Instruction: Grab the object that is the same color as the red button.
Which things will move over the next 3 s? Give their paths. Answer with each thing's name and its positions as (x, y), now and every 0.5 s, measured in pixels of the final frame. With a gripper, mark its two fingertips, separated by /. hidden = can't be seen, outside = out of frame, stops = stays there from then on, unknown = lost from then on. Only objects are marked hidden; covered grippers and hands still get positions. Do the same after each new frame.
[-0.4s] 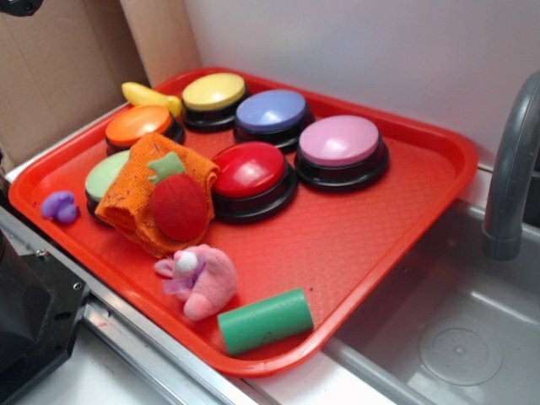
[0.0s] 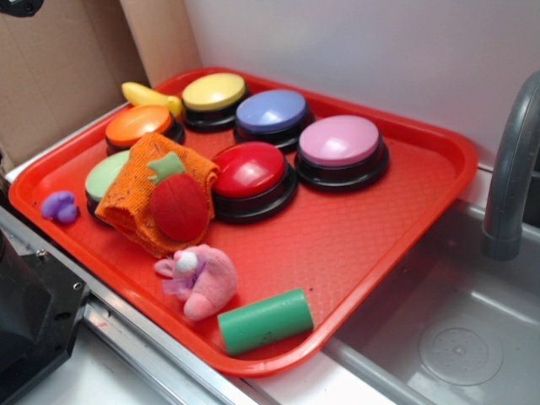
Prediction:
red plush strawberry: (178, 201) (179, 201) (179, 202) (179, 199) (173, 180) (167, 161) (151, 104)
black robot gripper: outside outside outside (145, 167)/(185, 210) (143, 160)/(181, 195) (140, 153)/(177, 181) (126, 100)/(162, 121)

